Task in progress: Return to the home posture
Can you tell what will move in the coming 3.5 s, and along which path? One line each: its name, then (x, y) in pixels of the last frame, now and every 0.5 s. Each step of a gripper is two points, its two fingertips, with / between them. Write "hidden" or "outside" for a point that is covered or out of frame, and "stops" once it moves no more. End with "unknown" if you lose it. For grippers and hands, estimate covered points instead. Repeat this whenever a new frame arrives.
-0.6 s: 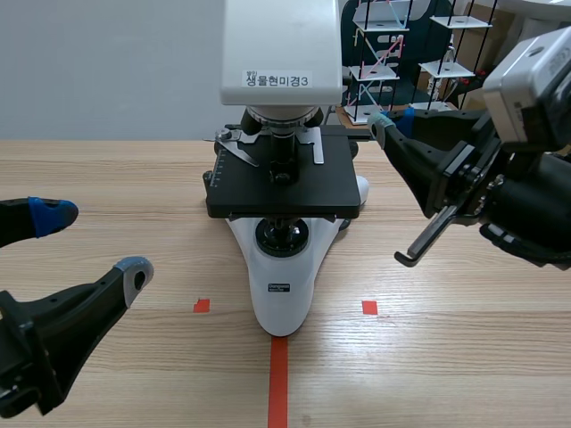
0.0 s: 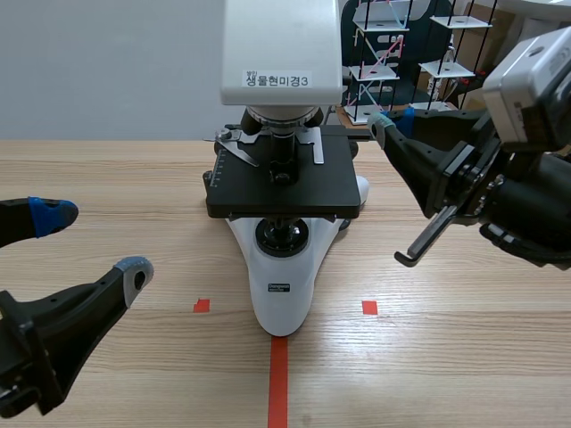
robot's right gripper: (396, 121)/(397, 120) (390, 164)/(423, 137) (404, 250)/(481, 185) (443, 261)/(533, 197) (443, 266)/(533, 202) stops

